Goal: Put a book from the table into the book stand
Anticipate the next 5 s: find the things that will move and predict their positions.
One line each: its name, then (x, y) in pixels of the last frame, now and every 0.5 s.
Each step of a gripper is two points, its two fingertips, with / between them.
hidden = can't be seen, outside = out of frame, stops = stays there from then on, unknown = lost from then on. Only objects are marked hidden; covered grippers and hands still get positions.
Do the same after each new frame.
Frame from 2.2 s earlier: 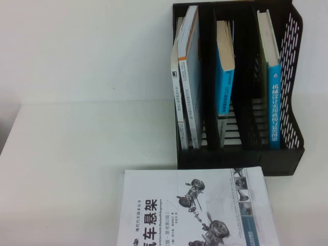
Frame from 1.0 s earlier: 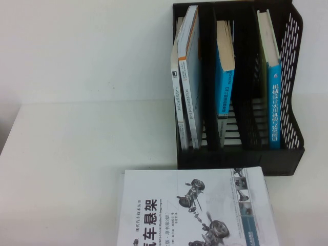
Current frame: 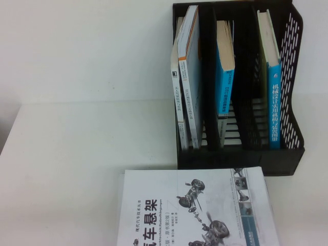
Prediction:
robot's left gripper: outside outside outside outside (70, 172)/(71, 172) (81, 177)/(81, 177) (82, 180)/(83, 180) (87, 186)/(87, 186) (91, 191)/(91, 191) (93, 194)/(93, 194) (93, 195)/(93, 195)
robot's right gripper: outside outside outside outside outside (284, 225)/(285, 225) (278, 226)/(278, 226) (268, 219)/(268, 219) (284, 209)/(284, 209) (277, 227)/(277, 227) (274, 230)/(274, 230)

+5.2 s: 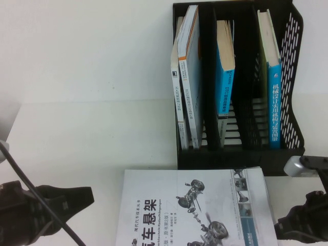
white car suspension book: (196, 216) (192, 215) (188, 214) (182, 213) (173, 211) (161, 212) (159, 212) (159, 212) (171, 212) (175, 213) (175, 213)
robot's left gripper: (93, 195)/(93, 195) (92, 194)/(92, 194) (92, 194)/(92, 194) (88, 194)/(88, 194) (88, 195)/(88, 195) (71, 187)/(71, 187) (65, 181)/(65, 181) (63, 201)/(70, 187) (83, 227)/(94, 204) (85, 225)/(96, 202) (80, 205)/(88, 188)
robot's right gripper: (275, 233)/(275, 233) (259, 213)/(259, 213) (276, 222)/(276, 222) (255, 222)/(256, 222) (249, 222)/(249, 222) (237, 226)/(237, 226) (246, 218)/(246, 217) (239, 204)/(239, 204) (230, 202)/(231, 202) (229, 206)/(229, 205) (258, 196)/(258, 196)

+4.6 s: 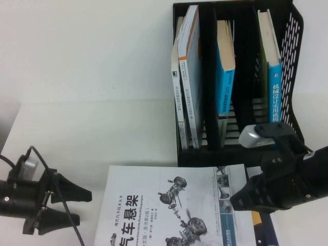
white car suspension book: (175, 213) (175, 213) (174, 213) (165, 211) (164, 211) (163, 211) (162, 211) (160, 210) (159, 210) (152, 212) (151, 210)
robot's left gripper: (83, 220)/(93, 199) (80, 201)/(89, 185) (79, 203)/(90, 181) (96, 213)/(109, 192) (90, 208)/(100, 188) (93, 210)/(101, 194) (111, 222)/(121, 204) (115, 218)/(124, 202) (115, 222)/(125, 204) (114, 223)/(122, 209) (113, 212)/(116, 206)
robot's right gripper: (231, 202)/(232, 202) (258, 198)/(258, 198) (252, 212)/(252, 212) (238, 205)/(239, 205) (238, 205)/(238, 205) (237, 204)/(237, 204) (235, 203)/(235, 203) (234, 202)/(234, 202) (230, 199)/(230, 199) (224, 205)/(224, 205) (224, 205)/(224, 205)

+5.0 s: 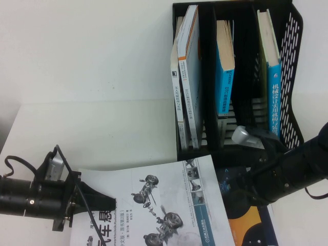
white car suspension book: (151, 210) (148, 207) (146, 199) (149, 190) (154, 175) (165, 140) (176, 104) (194, 90) (212, 80) (215, 77) (215, 76)
blue and olive hardcover book: (271, 79) (271, 79) (271, 79) (271, 79) (272, 79) (278, 78) (284, 77) (294, 78) (285, 79) (280, 79) (277, 79)
robot's left gripper: (113, 212)/(116, 206) (114, 210)/(116, 206) (103, 193)/(106, 188) (96, 166)/(100, 162) (133, 154)/(138, 150) (144, 72)/(150, 68) (144, 60)/(151, 56) (182, 61)/(188, 57) (204, 39)/(211, 36) (193, 28)/(200, 26) (192, 33)/(200, 30)
robot's right gripper: (224, 205)/(224, 205) (225, 205)/(225, 205) (234, 201)/(234, 201) (250, 167)/(250, 167) (261, 159)/(261, 158) (260, 102)/(260, 102) (262, 72)/(262, 72) (299, 53)/(300, 53) (317, 30)/(317, 30) (315, 34)/(316, 34) (326, 20)/(327, 20)

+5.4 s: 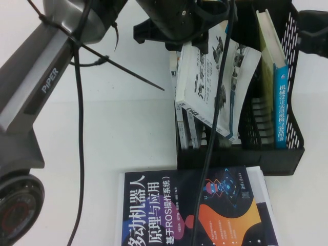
white car suspension book: (215, 75) (208, 61) (206, 59) (214, 72) (219, 76) (222, 74) (223, 70) (227, 73) (229, 78) (226, 76) (227, 74)
robot's left gripper: (196, 48)/(203, 46) (189, 27)/(196, 25) (184, 34)/(191, 32) (199, 52)/(206, 51) (195, 53)/(201, 51) (218, 44)/(225, 43) (221, 38)/(227, 38) (233, 52)/(241, 52) (226, 38)/(252, 39) (211, 15)/(231, 13) (210, 1)/outside
robot's right gripper: (297, 19)/(298, 19) (282, 31)/(282, 31) (282, 31)/(282, 31) (282, 32)/(282, 32) (289, 58)/(290, 58) (280, 63)/(281, 63) (286, 90)/(287, 90) (280, 92)/(281, 92) (261, 107)/(269, 102) (216, 156)/(233, 139) (215, 134)/(234, 119)

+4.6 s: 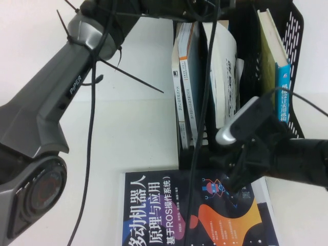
white car suspension book: (225, 76) (229, 74) (233, 74) (235, 76) stops
robot's left gripper: (208, 9)/(228, 6) outside outside outside outside outside (90, 49)/(90, 49) (86, 143)/(86, 143) (91, 131)/(91, 131) (61, 159)/(61, 159) (56, 159)/(56, 160)
robot's right gripper: (214, 160)/(231, 143) (217, 119)/(232, 109) (230, 90)/(238, 87) (231, 77)/(246, 74) (238, 52)/(257, 48) outside (326, 129)/(326, 129) outside outside outside outside

